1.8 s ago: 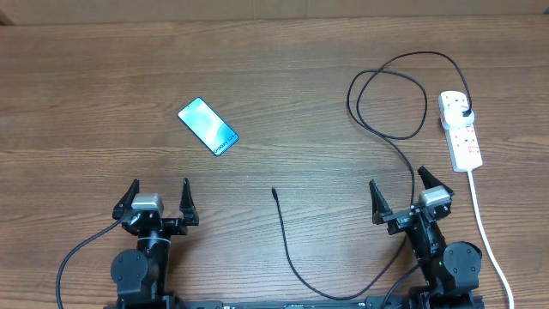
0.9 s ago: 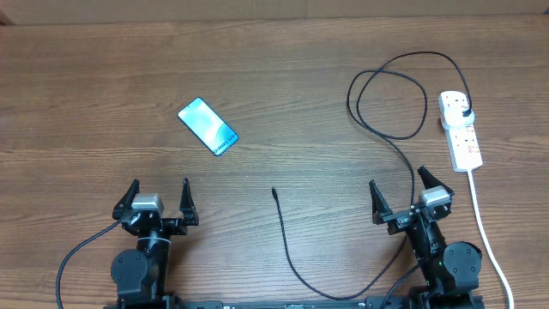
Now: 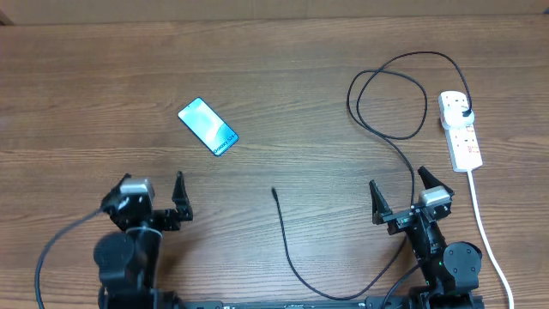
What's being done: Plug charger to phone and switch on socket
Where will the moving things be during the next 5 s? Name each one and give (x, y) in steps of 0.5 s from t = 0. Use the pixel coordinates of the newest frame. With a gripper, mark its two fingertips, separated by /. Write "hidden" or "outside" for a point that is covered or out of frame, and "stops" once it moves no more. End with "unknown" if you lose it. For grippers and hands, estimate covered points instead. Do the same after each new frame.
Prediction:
robot's left gripper: (131, 175)/(180, 173) (134, 145)/(180, 141) (149, 153)/(191, 147) (153, 125)/(195, 113) (165, 123)/(206, 106) (162, 127)/(199, 102) (182, 128)/(216, 106) (187, 129)/(219, 107) (189, 127)/(220, 105) (190, 125)/(221, 103) (190, 134)/(221, 112)

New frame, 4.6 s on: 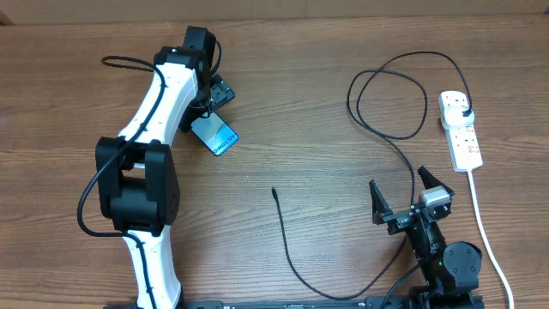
robot's left gripper: (190, 125)/(221, 102) (190, 137)/(221, 115) (191, 137)/(221, 115) (191, 142)/(221, 120) (192, 139)/(222, 116) (193, 141)/(222, 118) (193, 142)/(222, 119) (192, 143)/(220, 120) stops

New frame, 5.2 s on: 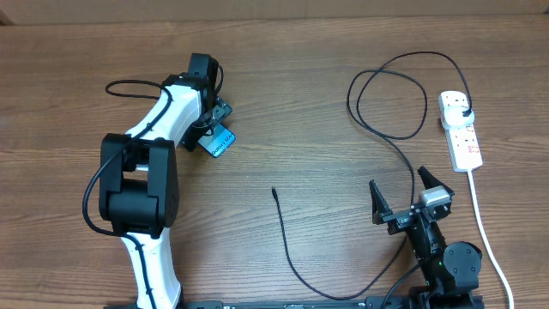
blue-screen smartphone: (205, 128) (205, 128) (204, 130) (203, 131) (202, 133) (200, 136) stops
robot's left gripper: (191, 142)/(216, 117) (192, 142)/(214, 113) (191, 147)/(214, 119) (189, 149)/(212, 121) (187, 150)/(210, 122) (184, 151)/(208, 124) stops

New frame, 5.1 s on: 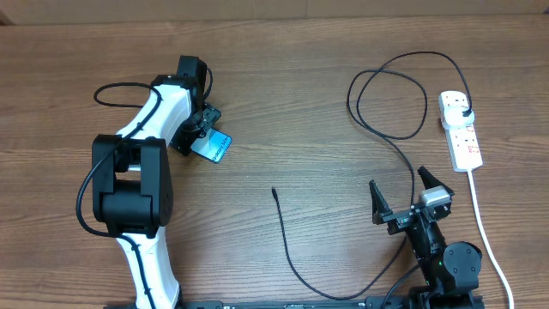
blue-screen smartphone: (197, 139) (197, 139) (197, 139) (198, 139) (198, 138) (199, 135) (200, 133) (218, 123) (241, 111) (263, 99) (270, 98)
robot's left gripper: (186, 150)/(207, 125) (186, 150)/(207, 125) (187, 149)/(206, 126) (187, 148)/(206, 126) (188, 148)/(206, 127) (188, 148)/(205, 127) (189, 140)/(208, 120) (205, 131)/(223, 111) (237, 112)/(252, 89) (261, 108)/(271, 81) (271, 107)/(277, 77)

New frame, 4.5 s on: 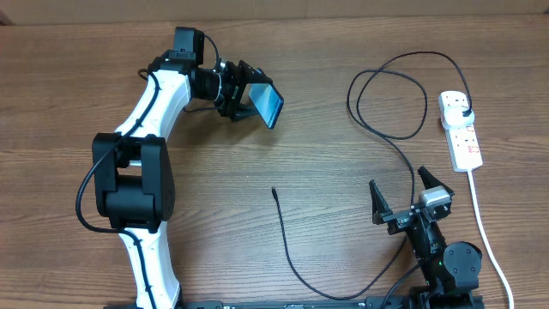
blue-screen smartphone: (263, 99) (270, 98) (274, 97) (274, 97) (274, 97) (274, 97) (276, 97) (269, 102) (261, 108) (253, 114) (250, 118)
robot's left gripper: (261, 108)/(271, 81) (271, 107)/(277, 77) (273, 106)/(278, 75) (273, 107)/(278, 75) (273, 107)/(278, 75) (273, 107)/(278, 75) (273, 107)/(278, 76) (274, 107)/(279, 76) (263, 115)/(273, 87) (247, 128)/(260, 102) (242, 133)/(256, 108)

